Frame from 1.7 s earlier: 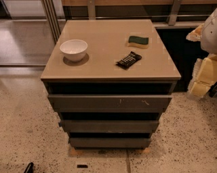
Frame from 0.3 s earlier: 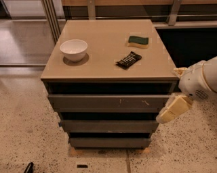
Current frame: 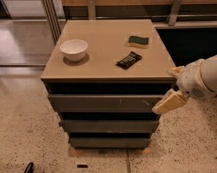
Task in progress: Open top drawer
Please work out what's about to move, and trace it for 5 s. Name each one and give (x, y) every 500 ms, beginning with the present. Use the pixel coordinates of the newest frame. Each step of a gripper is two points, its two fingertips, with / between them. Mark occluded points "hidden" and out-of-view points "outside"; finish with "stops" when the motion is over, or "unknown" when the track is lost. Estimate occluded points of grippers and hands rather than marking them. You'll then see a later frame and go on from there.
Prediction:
robot gripper with yellow fingers: (154, 110)/(168, 72) (156, 98)/(162, 83) (158, 93)/(160, 88) (158, 94)/(159, 90) (154, 97)/(155, 94) (152, 90)/(154, 87) (152, 88)/(153, 86) (152, 90)/(154, 88) (151, 92)/(153, 90) (150, 94)/(151, 92) (149, 93)/(151, 91)

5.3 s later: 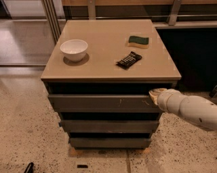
robot gripper with yellow fingers: (149, 92)/(151, 90) (149, 91)/(151, 89) (149, 92)/(151, 90) (148, 91)/(150, 89) (148, 91)/(150, 89) (150, 92)/(152, 90) (157, 91)/(159, 89) (157, 97)/(159, 96) (157, 98)/(158, 96) (155, 94)/(156, 92) (155, 92)/(156, 90)

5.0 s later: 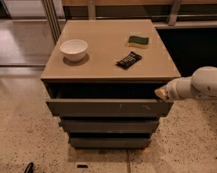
grey drawer: (110, 104) (110, 106) (110, 107) (110, 108) (110, 113) (110, 113) (110, 115) (110, 119) (110, 120) stops
robot gripper with yellow fingers: (155, 92)/(156, 90) (153, 96)/(154, 94) (153, 97)/(154, 95) (153, 100)/(155, 98) (153, 103)/(154, 101) (150, 105)/(152, 103) (143, 110)/(144, 108) (139, 117)/(140, 115) (138, 120)/(140, 118) (141, 113)/(142, 111) (143, 106)/(145, 104)

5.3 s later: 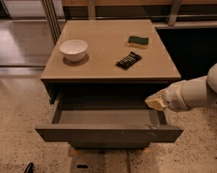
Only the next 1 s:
robot gripper with yellow fingers: (145, 101)/(146, 99) (142, 108)/(153, 94) (139, 115)/(159, 89)

